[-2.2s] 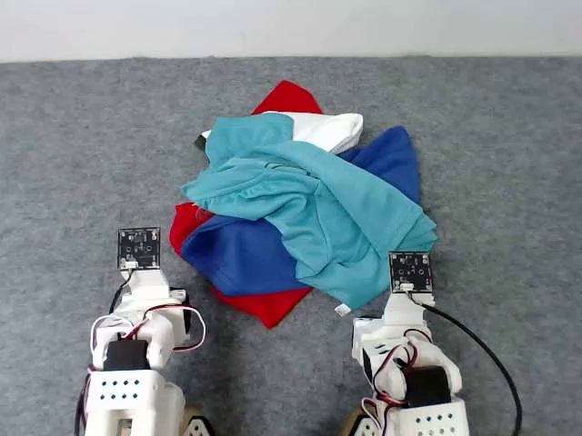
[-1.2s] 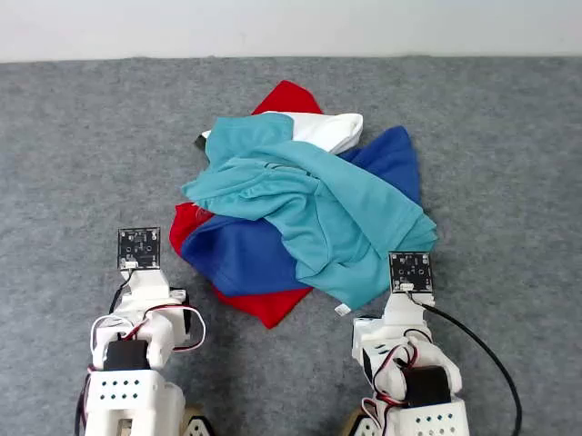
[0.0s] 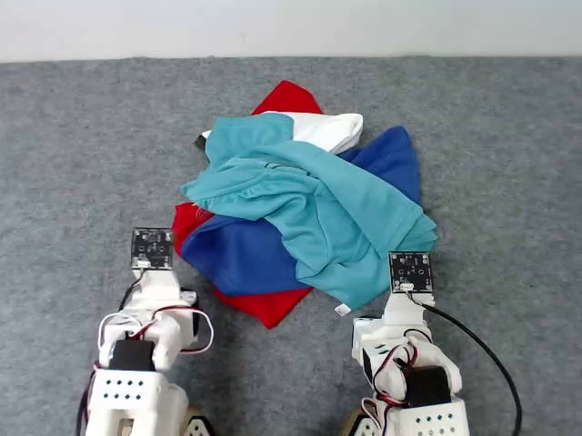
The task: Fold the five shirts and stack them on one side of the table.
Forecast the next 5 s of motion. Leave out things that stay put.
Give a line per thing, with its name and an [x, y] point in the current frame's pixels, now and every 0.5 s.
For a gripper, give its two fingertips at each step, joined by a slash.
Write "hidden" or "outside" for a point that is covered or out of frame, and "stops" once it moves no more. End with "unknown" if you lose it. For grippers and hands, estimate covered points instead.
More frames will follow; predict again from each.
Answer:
teal shirt: [312, 207] [312, 207] [312, 207] [312, 207] [312, 207] [300, 202] [288, 200] [287, 204] [287, 204] [286, 205] [264, 197]
royal blue shirt: [298, 218] [298, 218] [298, 218] [298, 218] [300, 214] [296, 202] [288, 199] [286, 203] [286, 203] [286, 202] [276, 199]
white shirt: [291, 145] [291, 145] [291, 145] [291, 145] [291, 145] [287, 143] [284, 143] [284, 145] [284, 145] [283, 146] [271, 144]
red printed shirt: [260, 214] [260, 214] [260, 214] [260, 214] [261, 213] [257, 207] [252, 205] [251, 207] [251, 207] [251, 207] [242, 204]
left gripper: [182, 295]/[164, 296] [184, 256]/[153, 259] [222, 218]/[195, 209] [260, 243]/[222, 219] [268, 245]/[241, 226] [229, 203]/[220, 198] [145, 163]/[135, 161] [151, 188]/[127, 178] [243, 220]/[194, 197] [246, 222]/[215, 207] [204, 195]/[194, 190]

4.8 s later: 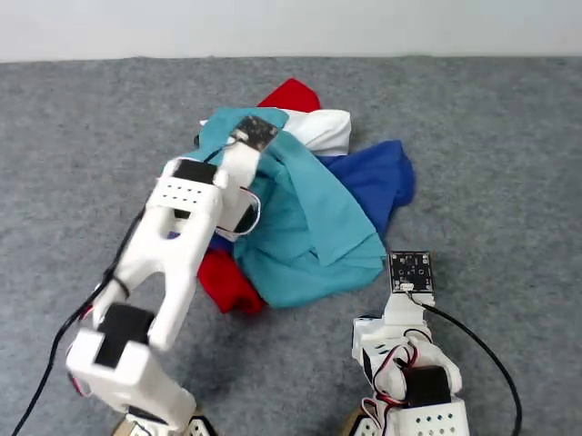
teal shirt: [285, 206] [197, 192] [106, 217] [49, 245] [38, 257] stops
royal blue shirt: [286, 202] [237, 214] [174, 255] [134, 282] [126, 290] stops
white shirt: [282, 146] [235, 149] [198, 166] [187, 178] [185, 180] [185, 180] [185, 179] [173, 172] [74, 182] [49, 202] [55, 230]
red printed shirt: [251, 207] [225, 210] [219, 220] [222, 214] stops
left gripper: [234, 220]/[224, 213] [121, 165]/[110, 163] [38, 182]/[31, 186] [4, 210]/[4, 217] [64, 198]/[34, 217] [150, 200]/[93, 203] [181, 209]/[134, 198] [131, 181]/[117, 178] [2, 177]/[0, 182] outside outside

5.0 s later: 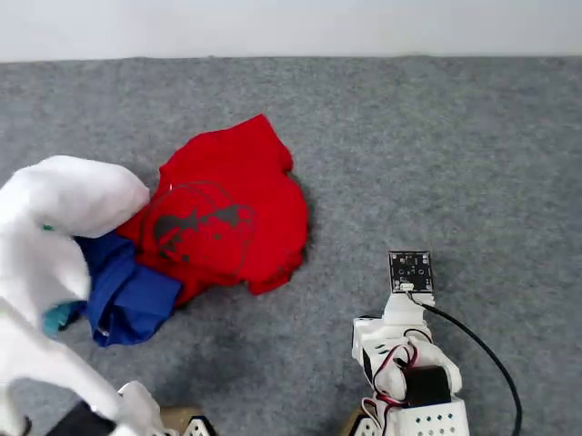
white shirt: [55, 230] [58, 238] [61, 245] stops
left gripper: outside outside [109, 263]/[50, 265] [156, 269]/[102, 260] [115, 265]/[56, 271] stops
right gripper: [389, 320]/[397, 320] [386, 320]/[393, 320] [383, 321]/[390, 320] [377, 317]/[386, 315] [379, 292]/[388, 289] [341, 239]/[356, 232] [310, 222]/[335, 211] [293, 224]/[316, 214] [280, 230]/[298, 221] [266, 235]/[279, 228] [270, 218]/[280, 212]

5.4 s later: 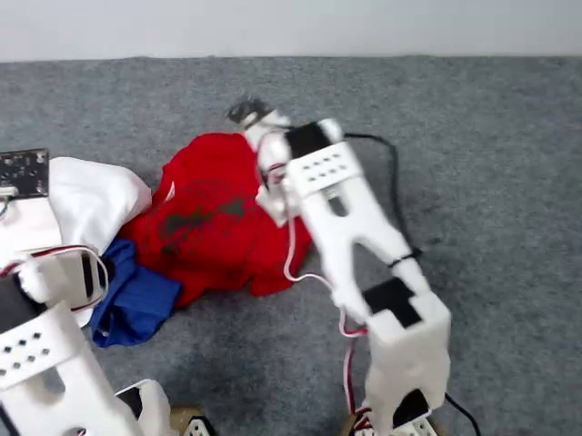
red printed shirt: [224, 219] [230, 227] [237, 236] [242, 240] [244, 238] [252, 241] [267, 251] [276, 257] [276, 257] [245, 233] [151, 210]
left gripper: [112, 264]/[55, 271] [101, 256]/[46, 268] [91, 248]/[37, 265] [105, 253]/[49, 266] [157, 278]/[92, 273] [206, 290]/[140, 272] [251, 285]/[195, 261] [288, 292]/[242, 261] [291, 295]/[265, 271] [214, 235]/[204, 229] [87, 186]/[79, 184]
right gripper: [276, 200]/[285, 194] [267, 193]/[276, 186] [259, 186]/[268, 178] [263, 179]/[271, 171] [284, 173]/[292, 165] [311, 188]/[322, 180] [347, 235]/[366, 225] [379, 263]/[407, 251] [408, 261]/[442, 249] [427, 258]/[460, 249] [425, 258]/[457, 249]

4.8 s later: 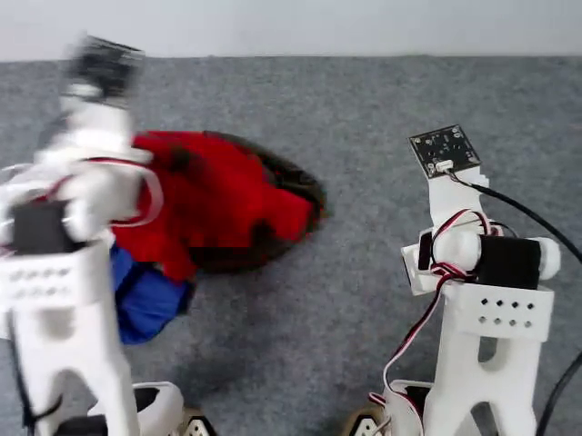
red printed shirt: [198, 198] [80, 228] [64, 254] [75, 259] stops
dark olive shirt: [253, 205] [253, 205] [253, 205] [253, 205] [253, 205] [253, 203] [270, 178] [298, 178] [281, 197] [233, 205] [218, 205]
left gripper: [122, 171]/[111, 167] [35, 208]/[32, 210] [43, 210]/[3, 230] [140, 225]/[92, 230] [243, 249]/[202, 227] [232, 236]/[223, 232] [263, 144]/[254, 138] [276, 106]/[266, 100] [203, 127]/[193, 123] [105, 152]/[94, 152] [87, 160]/[71, 162]
right gripper: [427, 258]/[460, 249] [420, 259]/[453, 249] [410, 270]/[443, 258] [407, 273]/[440, 261] [407, 273]/[440, 261] [407, 273]/[440, 261] [425, 286]/[459, 280] [437, 304]/[470, 303] [439, 305]/[473, 305] [432, 301]/[465, 299] [375, 271]/[406, 254]

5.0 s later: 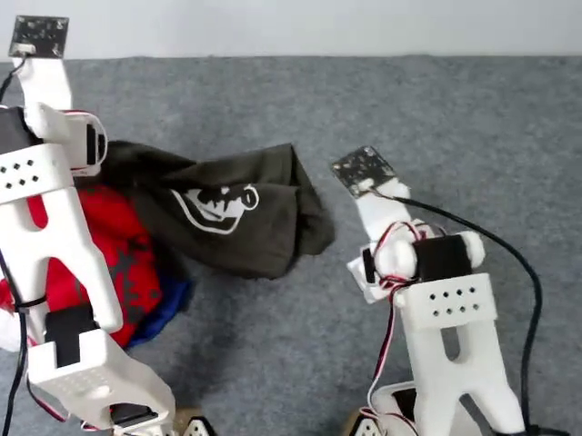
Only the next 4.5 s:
dark olive shirt: [218, 205] [216, 208] [214, 211] [227, 189] [240, 168] [280, 158] [292, 199] [294, 233] [340, 231] [323, 238]
left gripper: [87, 160]/[71, 162] [181, 223]/[159, 205] [276, 286]/[247, 248] [260, 212]/[239, 188] [244, 139]/[231, 128] [254, 92]/[244, 86] [270, 134]/[261, 128] [285, 182]/[276, 175] [341, 178]/[334, 169] [306, 206]/[293, 193]
right gripper: [375, 271]/[406, 254] [387, 271]/[419, 258] [400, 271]/[433, 262] [407, 272]/[440, 264] [415, 274]/[448, 267] [424, 277]/[457, 272] [429, 278]/[463, 274] [441, 281]/[474, 280] [459, 289]/[493, 291] [440, 283]/[473, 280]

